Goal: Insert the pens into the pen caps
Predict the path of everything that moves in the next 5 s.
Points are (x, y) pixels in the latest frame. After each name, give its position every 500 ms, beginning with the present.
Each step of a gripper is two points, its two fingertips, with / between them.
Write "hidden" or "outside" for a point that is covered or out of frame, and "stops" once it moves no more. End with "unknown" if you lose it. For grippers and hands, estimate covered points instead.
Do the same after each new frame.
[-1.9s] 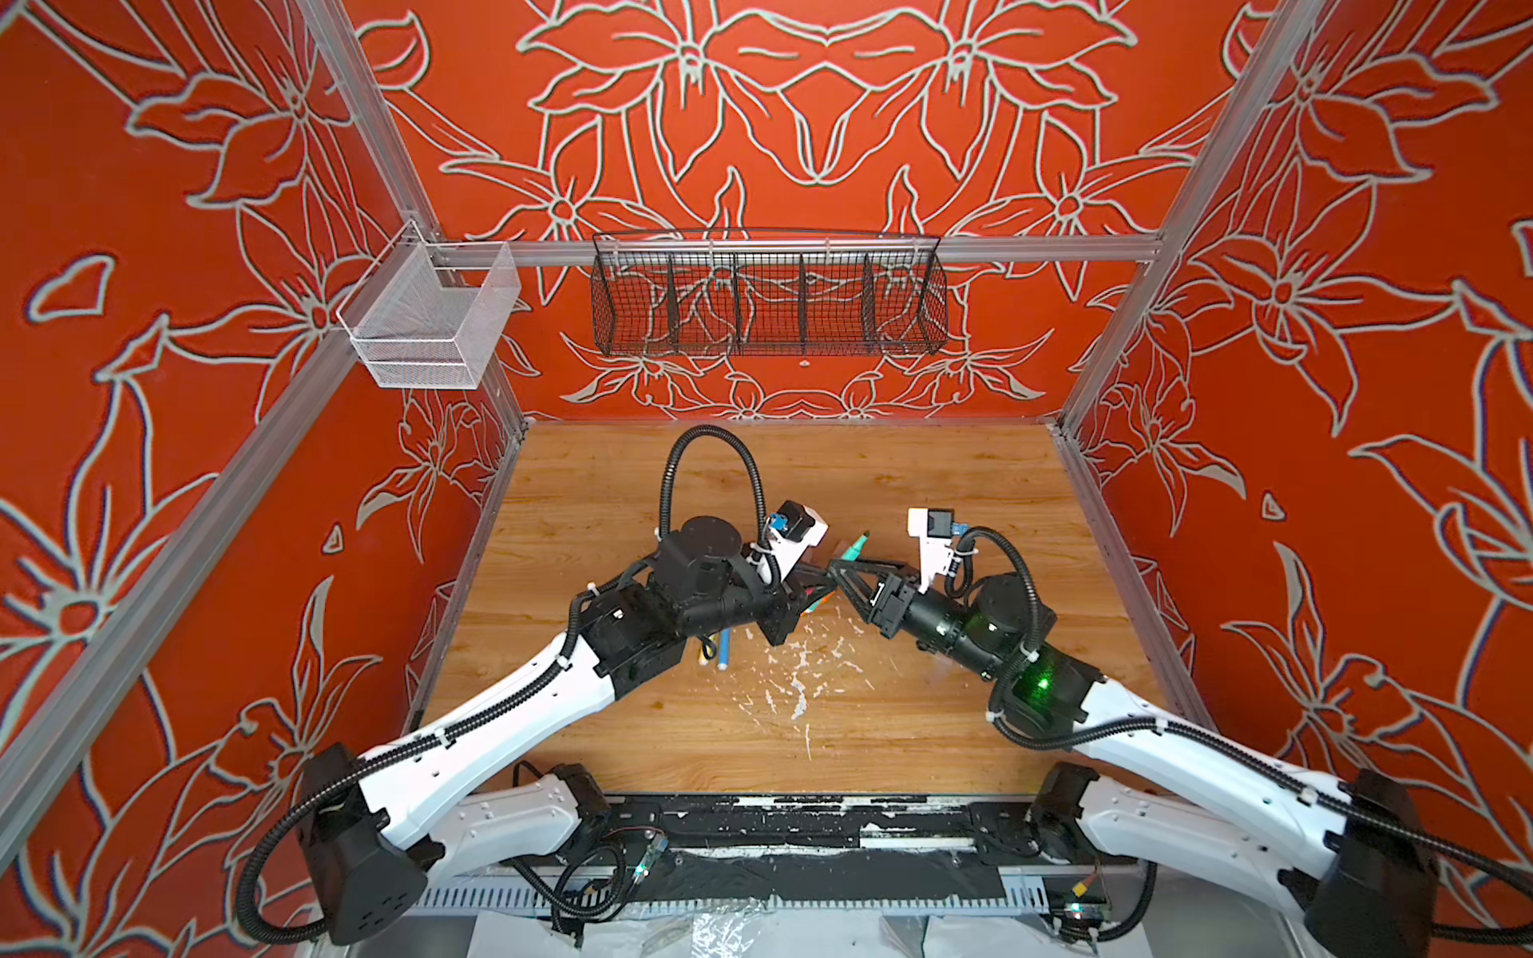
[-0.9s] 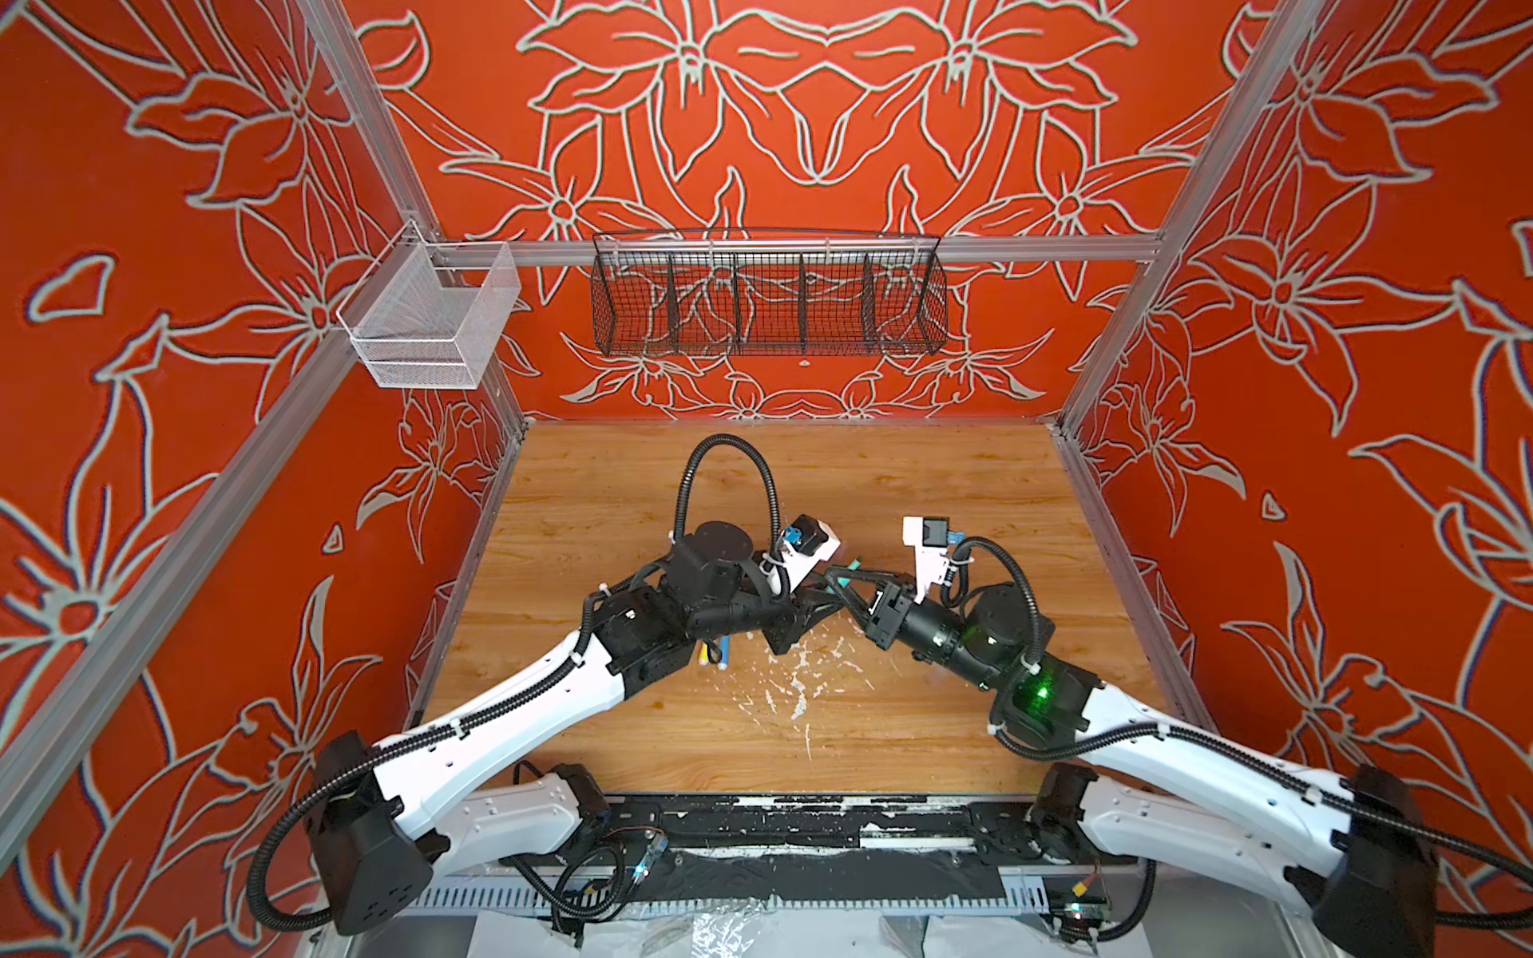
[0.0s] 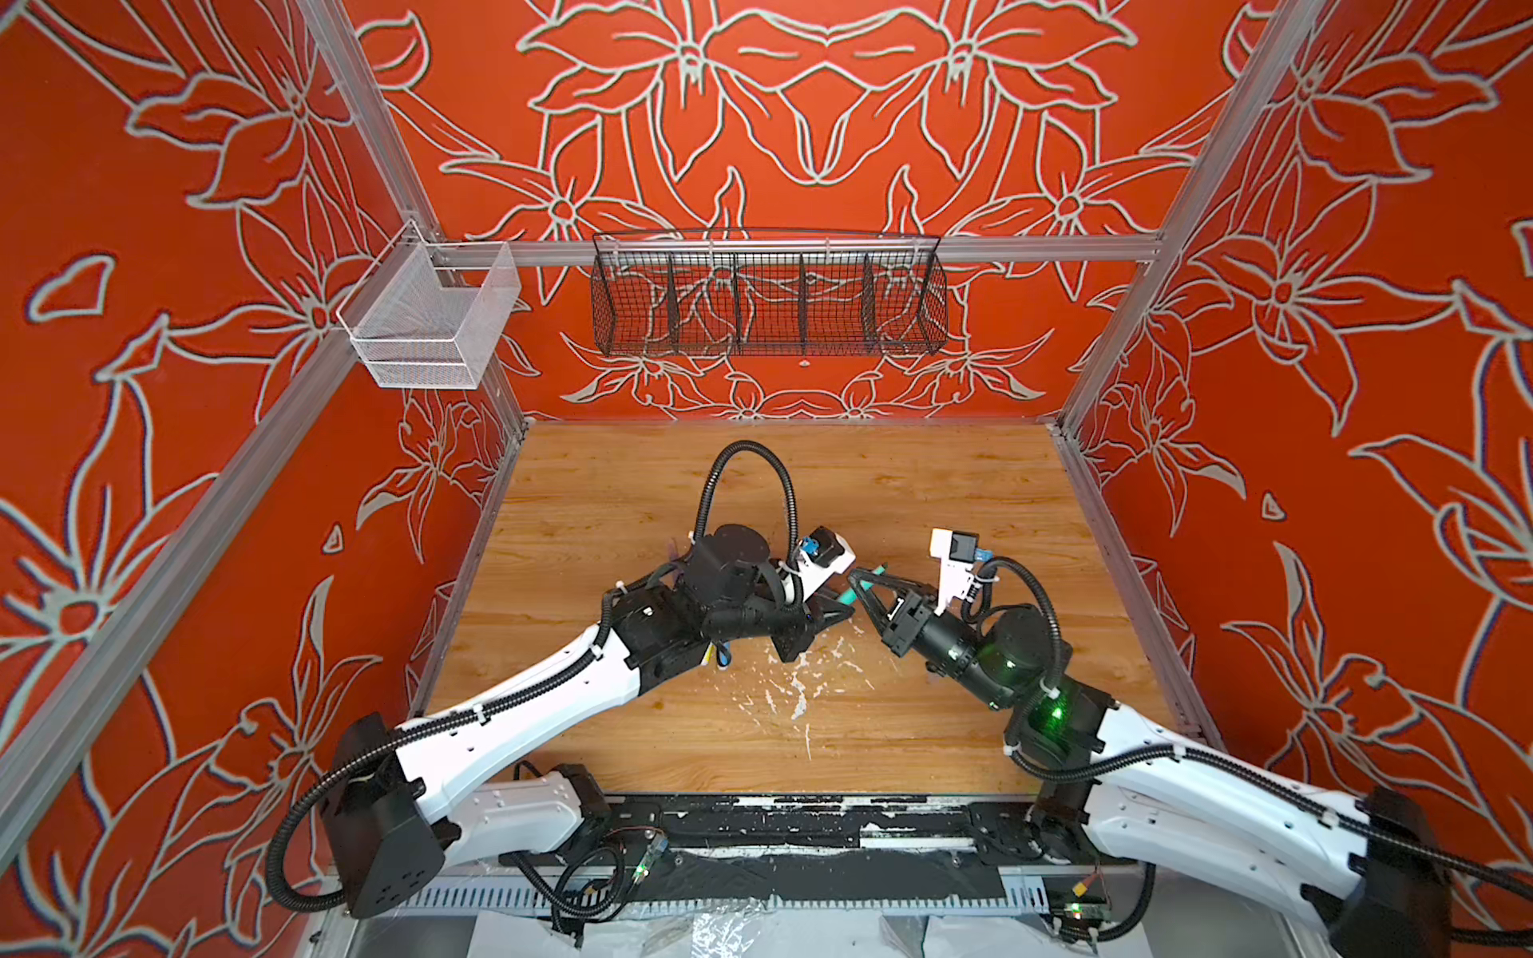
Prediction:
green pen: (853, 592) (805, 545) (764, 506) (737, 482) (728, 473) (729, 474) (728, 474) (744, 480) (772, 496) (796, 515) (813, 535)
clear pen cap: hidden hidden (838, 548) hidden hidden hidden hidden hidden hidden (917, 485) (869, 478)
left gripper: (850, 608)/(838, 596) (808, 565)/(793, 557) (772, 527)/(754, 524) (747, 503)/(729, 502) (738, 495)/(720, 493) (739, 496)/(721, 493) (738, 496)/(720, 493) (753, 503)/(734, 499) (782, 520)/(763, 515) (807, 541)/(788, 532) (825, 557)/(804, 547)
right gripper: (850, 582)/(860, 572) (861, 583)/(869, 575) (855, 570)/(866, 566) (828, 549)/(849, 549) (822, 550)/(847, 550) (829, 550)/(848, 550) (831, 551)/(846, 551) (852, 546)/(864, 541) (891, 521)/(900, 512) (912, 490)/(920, 483) (866, 483)/(873, 476)

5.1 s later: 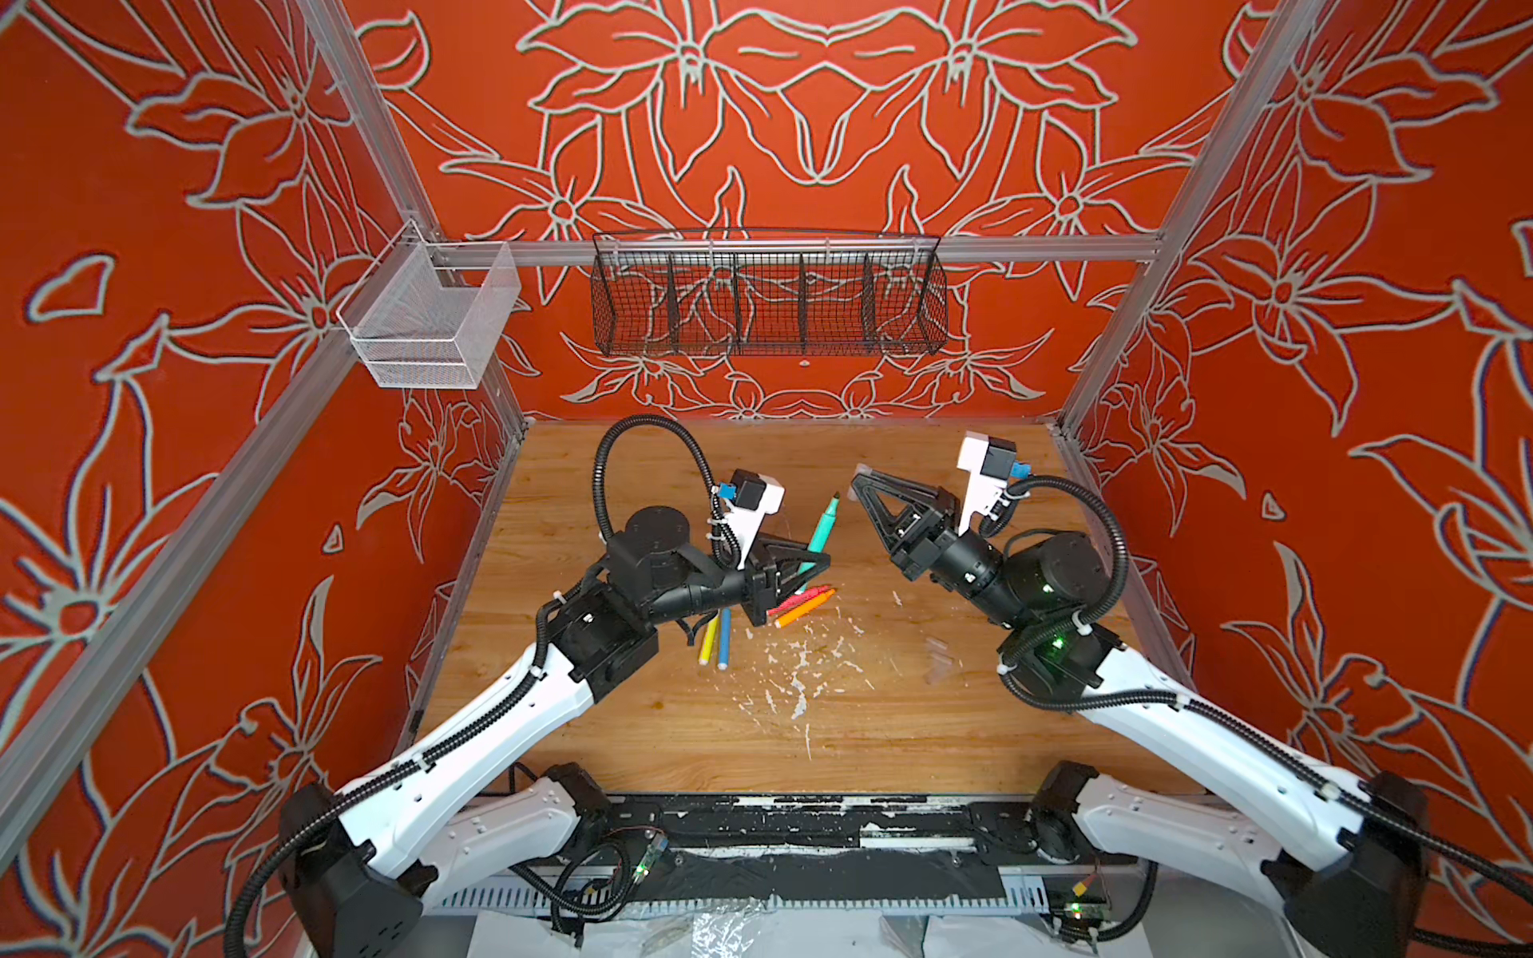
clear pen cap: (858, 477) (843, 474) (841, 479) (858, 477) (833, 472) (833, 471) (833, 470) (828, 483) (823, 507) (822, 495) (824, 509)
right gripper: (855, 481)/(862, 474) (841, 479)/(848, 472) (836, 484)/(843, 477) (855, 479)/(862, 472) (829, 477)/(838, 469) (830, 474)/(838, 467) (831, 472)/(838, 465) (825, 487)/(833, 480) (818, 516)/(827, 509) (869, 534)/(894, 503) (871, 520)/(902, 487)

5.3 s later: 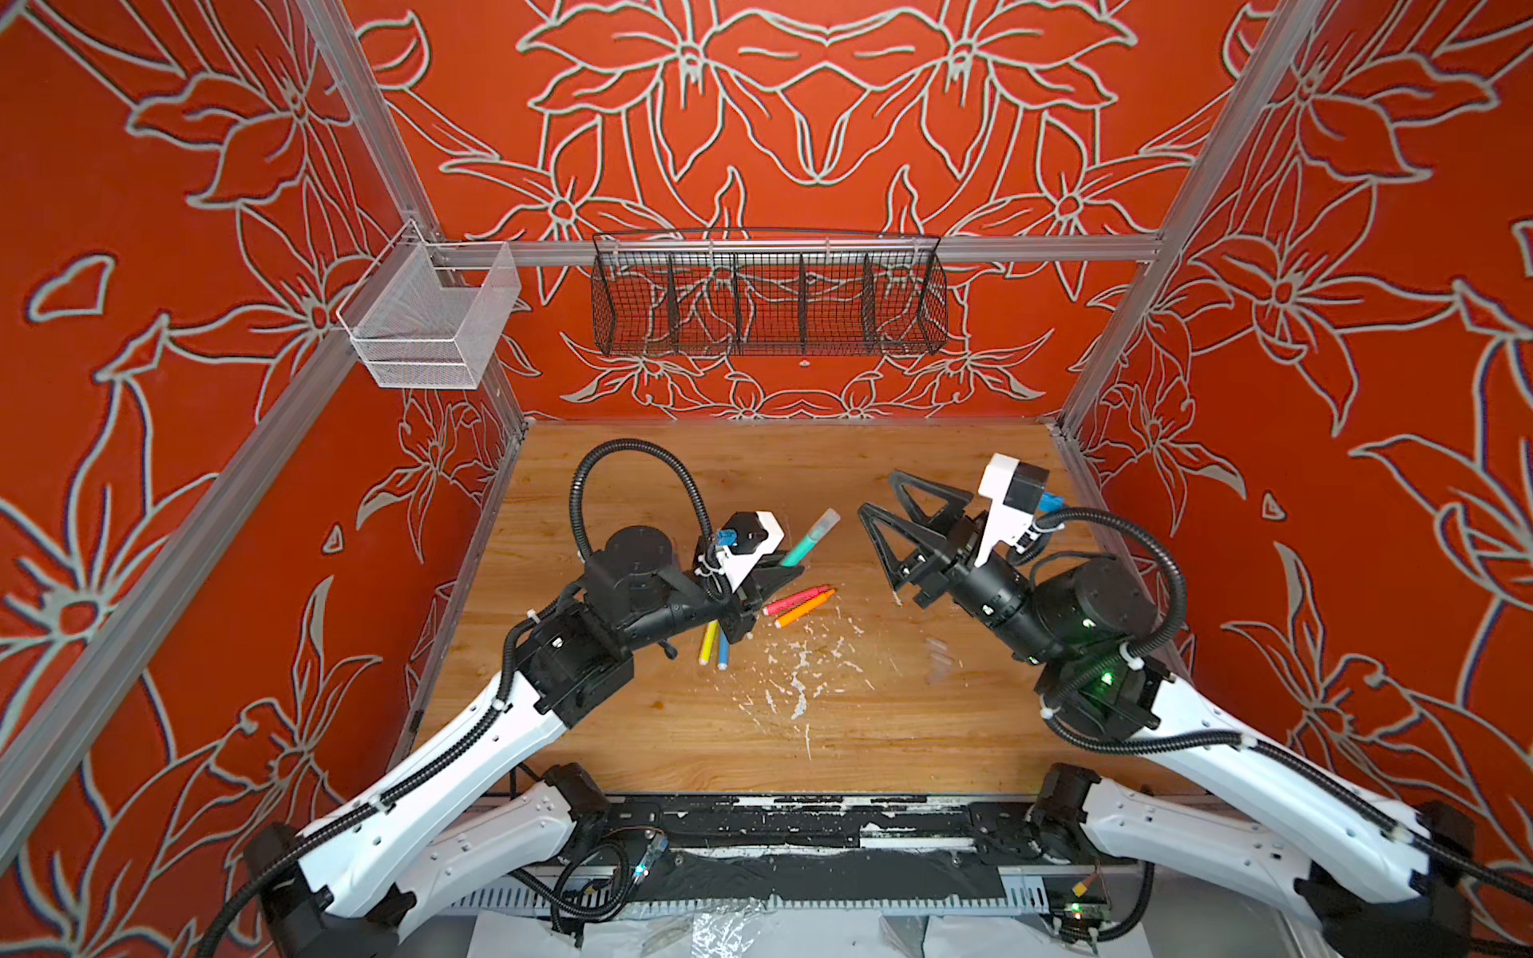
green pen: (802, 548) (807, 556) (799, 561) (798, 572) (806, 597) (807, 609) (804, 617) (801, 628) (793, 630) (776, 522) (663, 541)
clear pen cap: (826, 522) (829, 527) (819, 532) (814, 546) (824, 571) (826, 583) (824, 590) (822, 602) (814, 604) (786, 486) (661, 515)
left gripper: (802, 570)/(783, 560) (807, 575)/(790, 565) (802, 581)/(783, 571) (802, 594)/(783, 584) (811, 616)/(793, 606) (811, 626)/(795, 616) (810, 633)/(792, 624) (808, 645)/(789, 635) (798, 649)/(781, 637) (786, 544)/(766, 539) (675, 560)/(659, 560)
right gripper: (862, 508)/(896, 477) (814, 508)/(838, 484) (808, 517)/(821, 506) (802, 532)/(810, 525) (815, 555)/(824, 548) (819, 566)/(827, 559) (817, 573)/(825, 565) (815, 585)/(824, 576) (805, 589)/(814, 580) (836, 637)/(874, 606) (929, 589)/(934, 560)

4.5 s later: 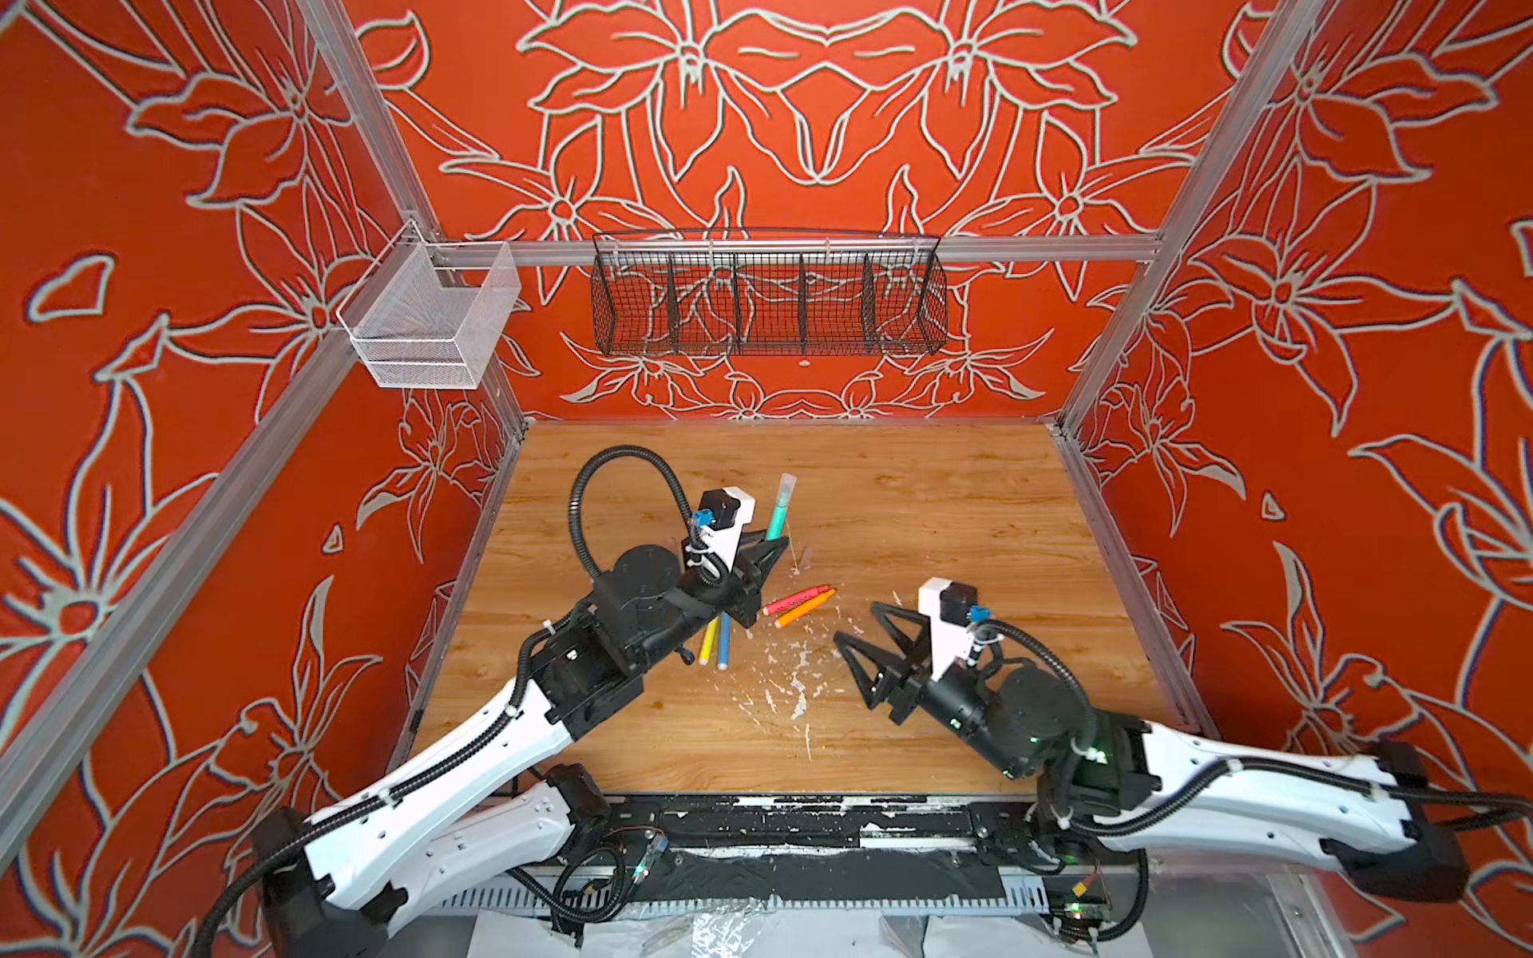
green pen: (776, 522) (663, 541) hidden hidden hidden hidden hidden (683, 565) hidden hidden hidden
clear pen cap: (786, 486) (661, 515) hidden hidden hidden hidden hidden (680, 546) hidden hidden hidden
left gripper: (786, 544)/(766, 539) (675, 560)/(659, 560) (689, 575)/(673, 574) (701, 582)/(682, 582) (705, 579)/(683, 578) (737, 568)/(716, 561) (786, 582)/(766, 570) (804, 606)/(784, 595) (811, 618)/(794, 606) (810, 617)/(796, 606) (819, 603)/(807, 593)
right gripper: (836, 637)/(874, 606) (929, 589)/(934, 560) (965, 605)/(980, 574) (965, 615)/(978, 584) (958, 614)/(970, 583) (956, 611)/(968, 580) (961, 606)/(975, 575) (959, 611)/(972, 580) (959, 612)/(970, 581) (961, 611)/(970, 580) (947, 601)/(963, 578)

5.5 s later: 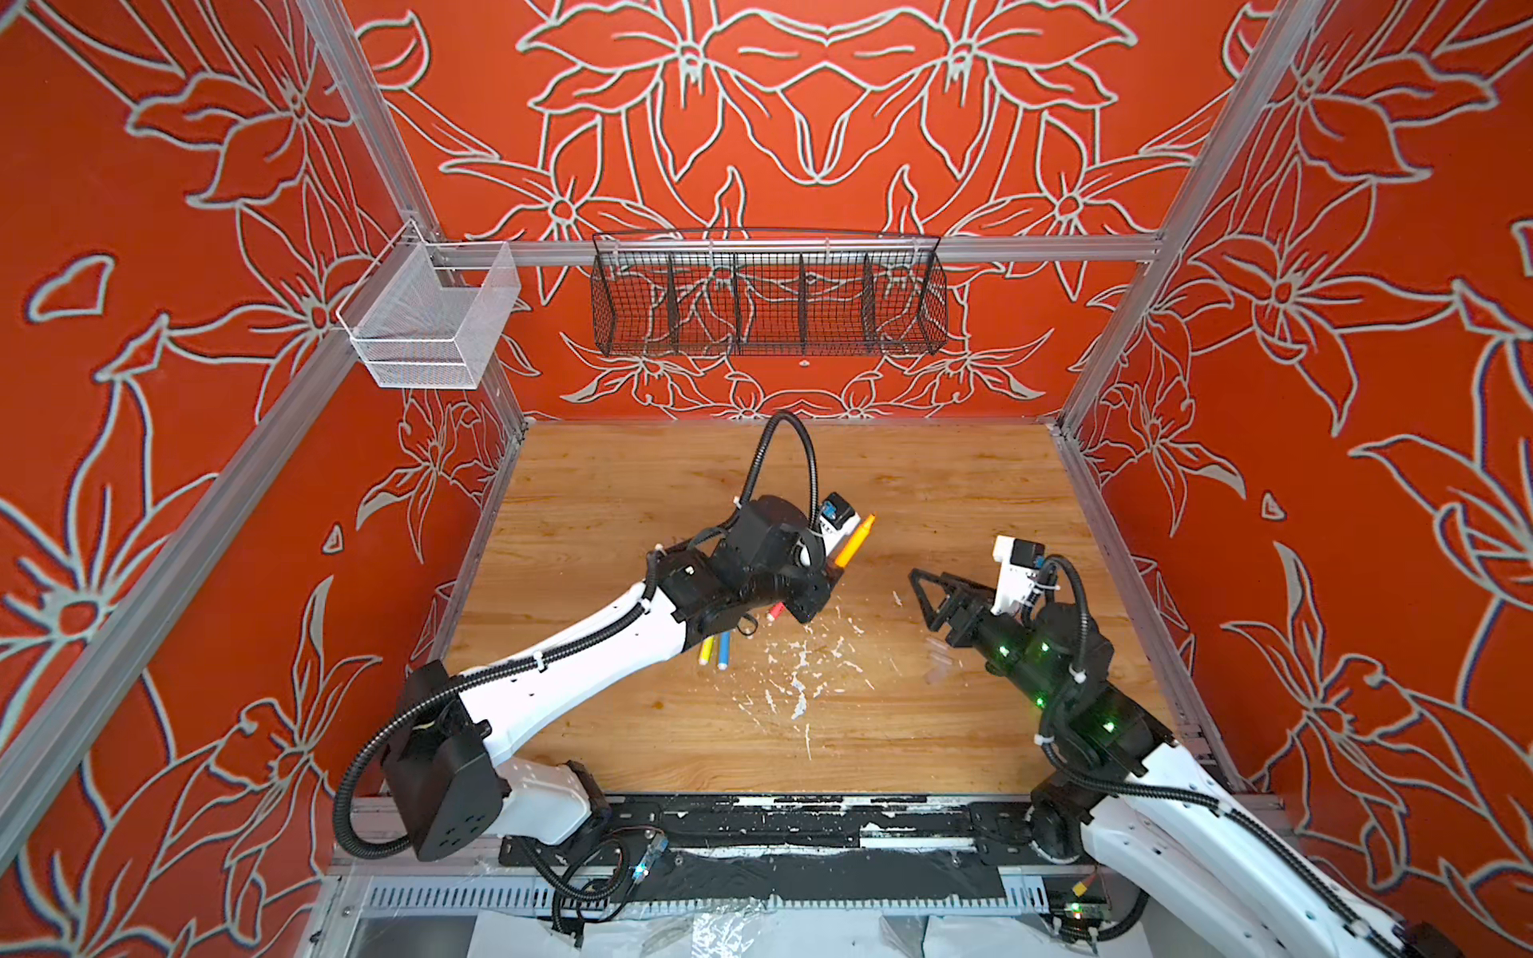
orange pen: (850, 546) (869, 570) (871, 599) (871, 604) (865, 605) (822, 584) (741, 540) (712, 535) (683, 529) stops
left gripper: (843, 572)/(831, 560) (858, 597)/(847, 585) (858, 625)/(847, 613) (857, 627)/(846, 616) (855, 629)/(843, 617) (822, 607)/(807, 597) (754, 559)/(735, 555) (729, 551)/(709, 550) (704, 544)/(683, 546) stops
right gripper: (913, 577)/(944, 575) (886, 601)/(904, 591) (867, 603)/(880, 594) (871, 601)/(886, 592) (863, 608)/(878, 597) (854, 609)/(873, 599) (842, 597)/(868, 591) (815, 578)/(838, 576) (788, 558)/(807, 560) stops

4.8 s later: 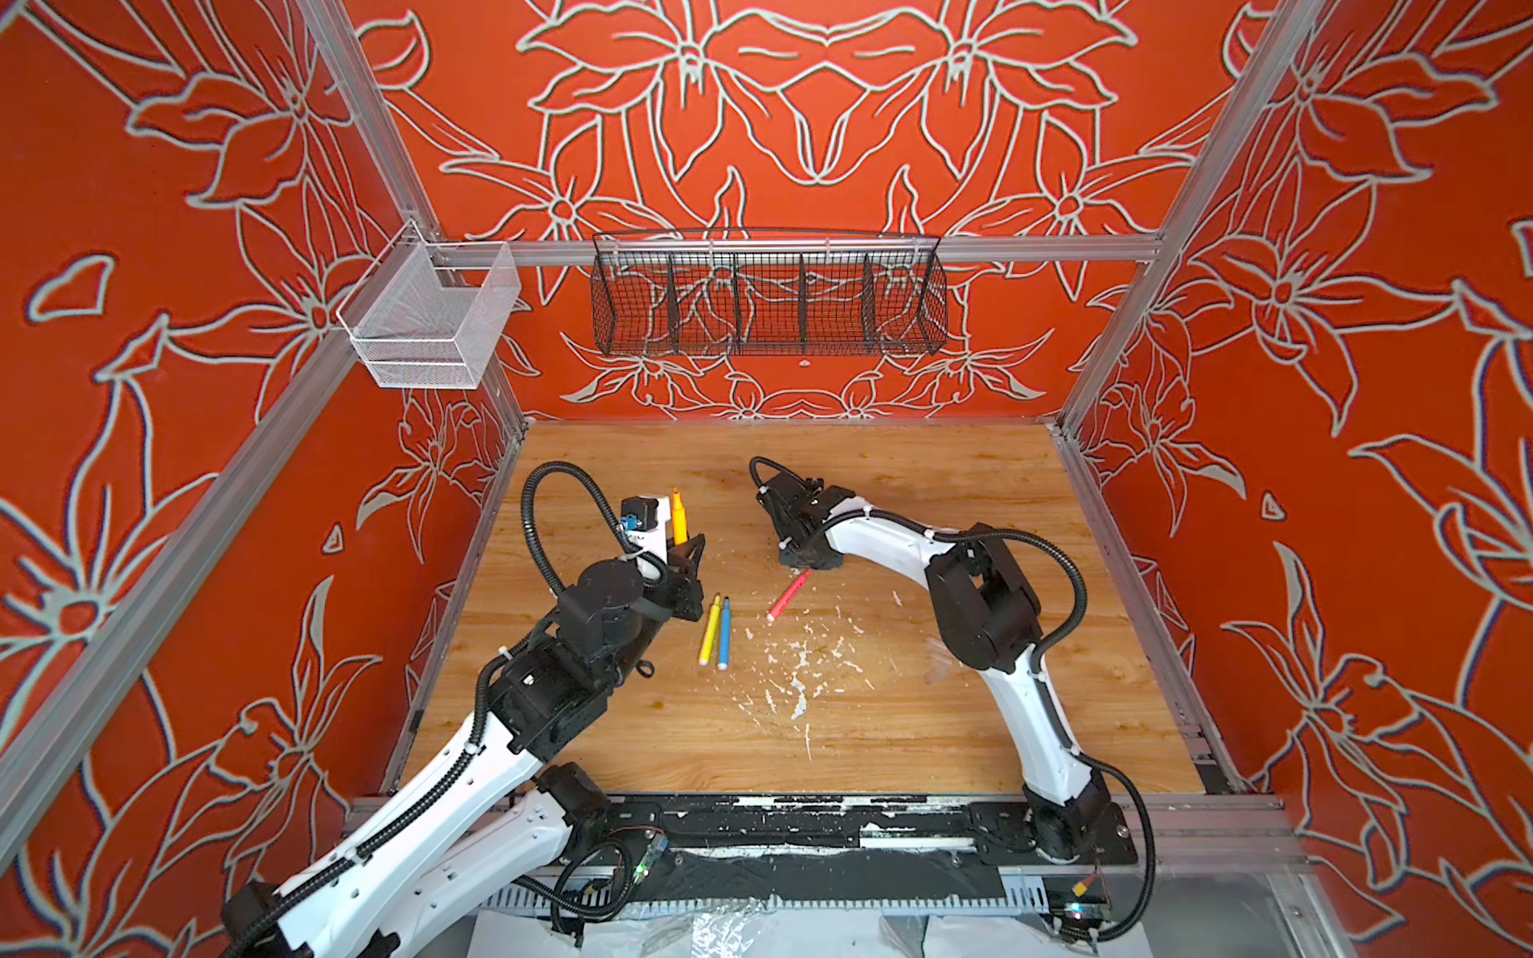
orange pen: (678, 527) (678, 527) (680, 527) (740, 542) (802, 567) (837, 593) (847, 601) stops
left gripper: (702, 541)/(680, 546) (702, 541)/(680, 546) (704, 541)/(680, 546) (759, 564)/(737, 561) (817, 595)/(796, 586) (846, 620)/(824, 609) (852, 627)/(831, 615) stops
right gripper: (786, 560)/(810, 563) (790, 560)/(807, 560) (793, 560)/(807, 560) (842, 557)/(852, 554) (887, 562)/(895, 555) (884, 563)/(892, 554) (885, 561)/(892, 553) (883, 557)/(890, 550) (878, 553)/(886, 545) (870, 556)/(877, 546) (883, 557)/(890, 549)

